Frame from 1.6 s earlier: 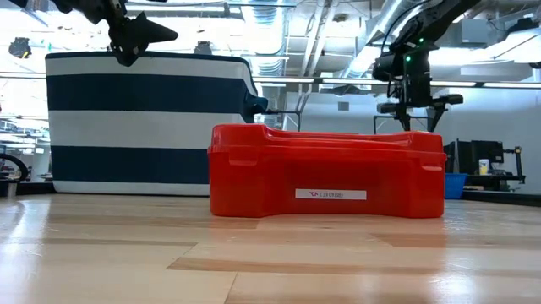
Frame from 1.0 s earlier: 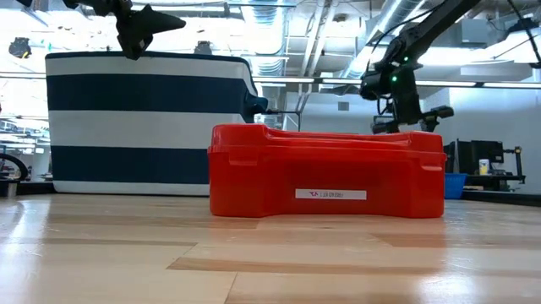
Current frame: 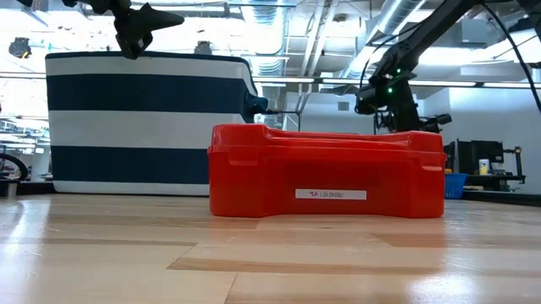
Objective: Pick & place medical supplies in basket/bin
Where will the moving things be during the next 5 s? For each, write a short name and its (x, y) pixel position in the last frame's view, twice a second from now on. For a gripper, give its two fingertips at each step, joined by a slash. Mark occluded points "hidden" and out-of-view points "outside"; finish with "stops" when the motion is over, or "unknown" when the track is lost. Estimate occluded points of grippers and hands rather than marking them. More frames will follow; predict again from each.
robot's left gripper: (183, 19)/outside (177, 29)/outside (148, 11)/outside (147, 12)/outside (195, 13)/outside (176, 64)/(161, 44) (152, 67)/(138, 53) (140, 88)/(127, 76) (143, 109)/(132, 100) (143, 124)/(133, 116) (144, 123)/(133, 116)
robot's right gripper: (410, 166)/(430, 159) (371, 124)/(392, 126) (335, 27)/(346, 57) outside outside outside outside outside outside outside outside

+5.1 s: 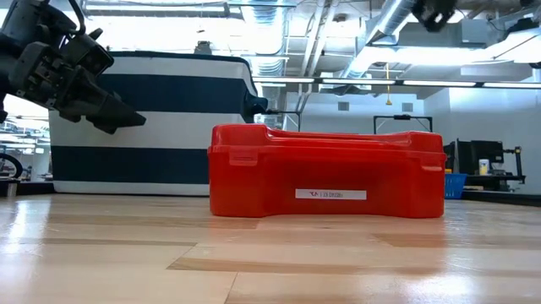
robot's left gripper: (144, 123)/(134, 115) (144, 122)/(134, 115) (145, 121)/(134, 114) (145, 120)/(135, 112) (145, 120)/(135, 112) (145, 120)/(135, 113) (148, 86)/(137, 75) (143, 55)/(132, 42) stops
robot's right gripper: outside (440, 23)/(421, 51) (440, 62)/(423, 82) (432, 70)/(417, 86) stops

